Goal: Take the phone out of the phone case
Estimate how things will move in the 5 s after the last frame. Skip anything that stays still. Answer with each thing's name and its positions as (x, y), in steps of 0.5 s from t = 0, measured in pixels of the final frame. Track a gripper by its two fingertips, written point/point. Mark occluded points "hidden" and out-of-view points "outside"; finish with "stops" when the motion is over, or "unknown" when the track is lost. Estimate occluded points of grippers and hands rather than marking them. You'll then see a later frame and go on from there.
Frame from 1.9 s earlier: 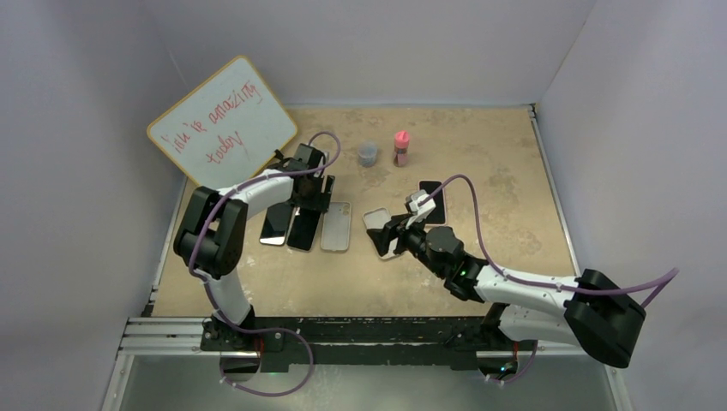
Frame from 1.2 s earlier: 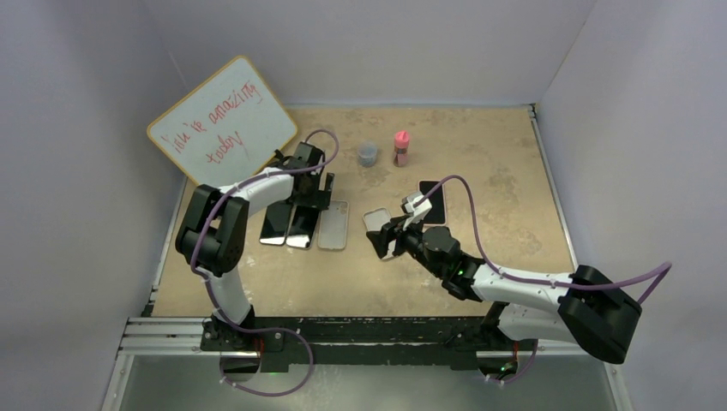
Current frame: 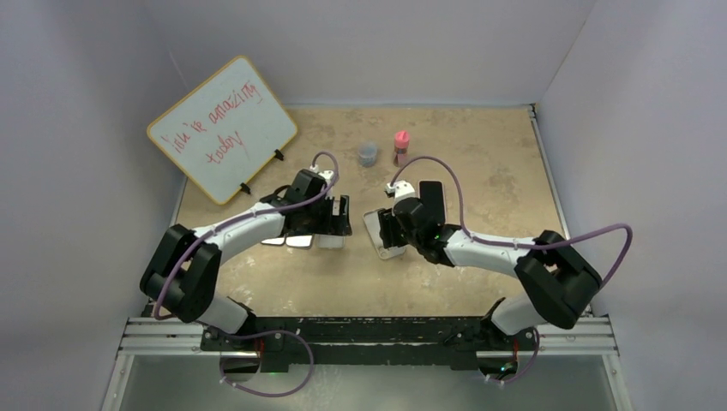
clear phone case: (384, 234) (384, 235) (385, 237) (383, 239) (378, 241) (373, 235) (369, 223) (368, 214) stops
robot's left gripper: (325, 229)/(350, 232) (325, 224)/(350, 230) (338, 195)/(360, 209) (342, 212)/(360, 217) (360, 219)/(369, 221) (356, 224)/(357, 224) (353, 220)/(354, 219) (345, 215)/(346, 214) (347, 211)/(348, 210) (347, 216)/(348, 215) (321, 221)/(344, 213)
robot's right gripper: (381, 233)/(398, 227) (391, 224)/(396, 222) (391, 226)/(391, 226) (387, 223)/(387, 222) (379, 223)/(379, 223) (378, 218)/(388, 209) (380, 216)/(397, 217) (383, 213)/(395, 220) (377, 212)/(387, 220) (374, 217)/(375, 218) (380, 213)/(380, 213)

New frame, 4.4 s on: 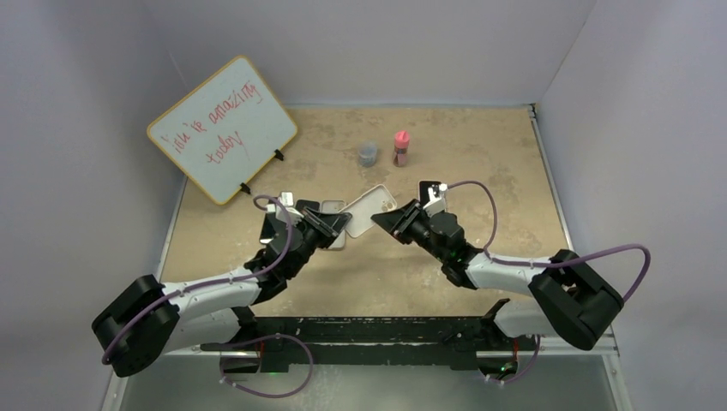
clear phone case: (369, 210) (368, 211) (366, 219) (361, 223) stops
phone in pink case: (432, 203) (432, 203) (432, 203) (432, 203) (432, 203) (432, 203) (432, 203) (433, 203) (433, 204) (428, 204) (416, 213)
robot's left gripper: (348, 214)/(349, 213) (325, 224)/(344, 216) (279, 168)/(310, 164) (271, 174)/(303, 173) (271, 173)/(303, 174) (271, 171)/(305, 175) (270, 172)/(304, 177) (274, 175)/(307, 180) (285, 179)/(315, 186) (291, 183)/(321, 190) (310, 201)/(334, 203)
robot's right gripper: (373, 216)/(376, 219) (379, 213)/(379, 213) (377, 218)/(377, 218) (371, 220)/(372, 220) (368, 220)/(390, 219) (420, 188)/(451, 191) (420, 205)/(449, 205) (420, 201)/(448, 201) (420, 204)/(447, 203) (415, 209)/(441, 207) (404, 224)/(428, 222)

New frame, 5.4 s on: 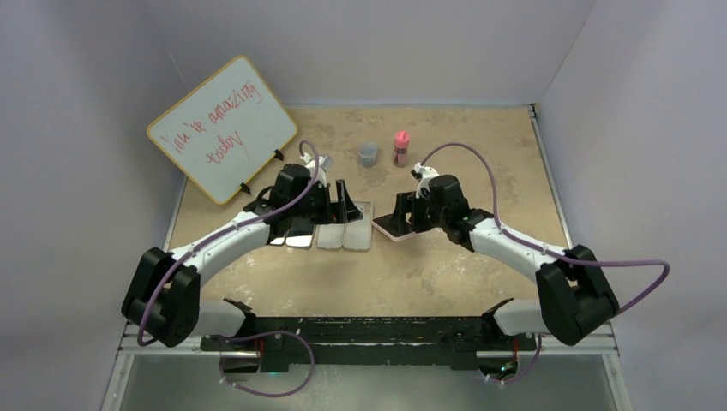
phone in pink case: (400, 224) (393, 240) (392, 244) (392, 245) (392, 246) (393, 244) (396, 240) (379, 239) (368, 235) (358, 223) (347, 205)
robot's left gripper: (340, 216)/(361, 215) (342, 213)/(363, 213) (328, 188)/(352, 202) (294, 184)/(323, 197) (284, 179)/(315, 191) (291, 182)/(322, 196) (316, 201)/(340, 205) (345, 217)/(360, 218) (353, 235)/(364, 235) (353, 227)/(354, 227) (335, 206)/(336, 207)
robot's right gripper: (388, 224)/(408, 220) (398, 229)/(407, 226) (393, 241)/(422, 234) (377, 245)/(405, 233) (376, 248)/(404, 236) (391, 254)/(411, 243) (387, 243)/(402, 225) (373, 253)/(378, 227) (370, 250)/(372, 224) (360, 238)/(367, 212) (377, 232)/(390, 209)

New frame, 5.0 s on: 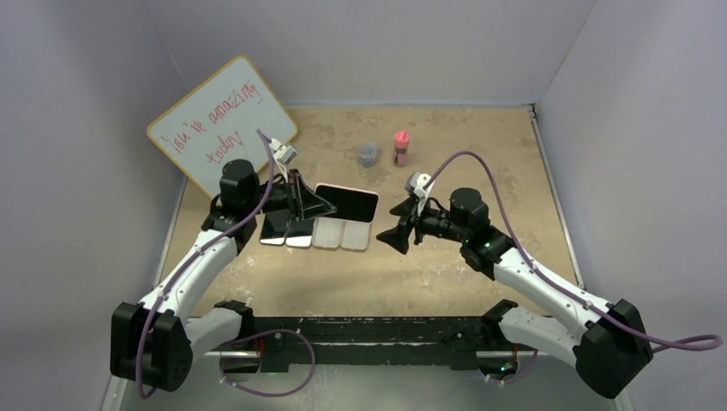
robot's left gripper: (335, 206)/(336, 207) (334, 209)/(335, 211) (334, 211)/(334, 213) (333, 215)/(333, 216) (333, 216)/(332, 217) (335, 211)/(336, 213) (337, 215)/(337, 218) stops
robot's right gripper: (377, 234)/(389, 211) (370, 234)/(373, 216) (367, 231)/(368, 223) (367, 234)/(367, 227) (366, 233)/(366, 227) (365, 237)/(363, 222) (367, 239)/(366, 230) (368, 241)/(367, 236) stops

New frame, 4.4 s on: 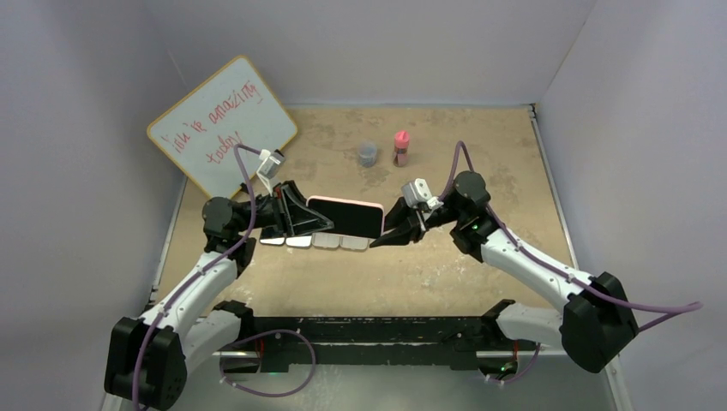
phone in pink case: (345, 217) (343, 215) (343, 207) (340, 200) (337, 200) (341, 202) (342, 206) (343, 210) (340, 210) (339, 207) (340, 201)
robot's left gripper: (336, 220)/(335, 222) (336, 220)/(335, 221) (331, 205)/(332, 207) (328, 201)/(329, 204) (326, 201)/(327, 204) (328, 201)/(329, 204) (329, 208)/(329, 210) (330, 208)/(330, 210) (330, 211)/(330, 212) (328, 202)/(328, 203) (330, 200)/(329, 199)
robot's right gripper: (367, 242)/(365, 237) (366, 243)/(363, 237) (359, 229)/(358, 217) (364, 241)/(368, 204) (364, 247)/(367, 213) (362, 240)/(366, 209) (361, 234)/(362, 217) (361, 236)/(361, 222) (358, 237)/(358, 225) (351, 231)/(356, 210) (351, 228)/(356, 212)

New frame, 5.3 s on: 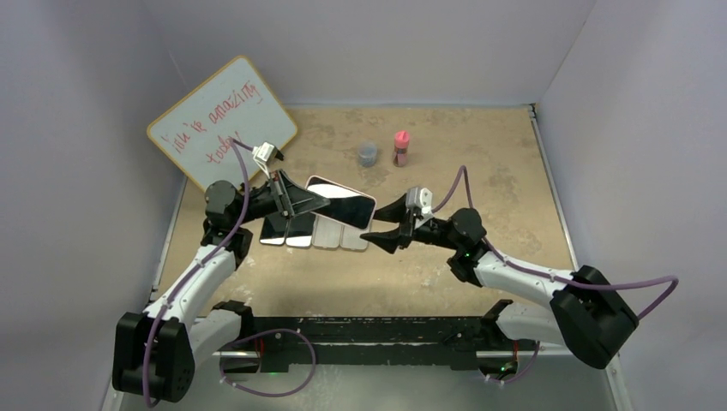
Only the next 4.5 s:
phone in pink case: (340, 202) (338, 204) (338, 203) (338, 203) (337, 204) (335, 202) (332, 195) (332, 190) (332, 190) (340, 219)
robot's left gripper: (329, 200)/(329, 200) (328, 200)/(328, 200) (328, 199)/(328, 199) (327, 199)/(327, 199) (327, 199)/(326, 199) (324, 203)/(324, 204) (327, 192)/(326, 193) (327, 189)/(327, 190) (328, 196)/(328, 197) (339, 239)/(339, 240)
robot's right gripper: (360, 235)/(363, 216) (358, 245)/(356, 234) (356, 241)/(355, 231) (356, 238)/(355, 229) (355, 235)/(355, 232) (354, 233)/(353, 230) (349, 224)/(349, 221) (349, 214)/(350, 212) (356, 211)/(356, 209) (366, 181)/(366, 179)

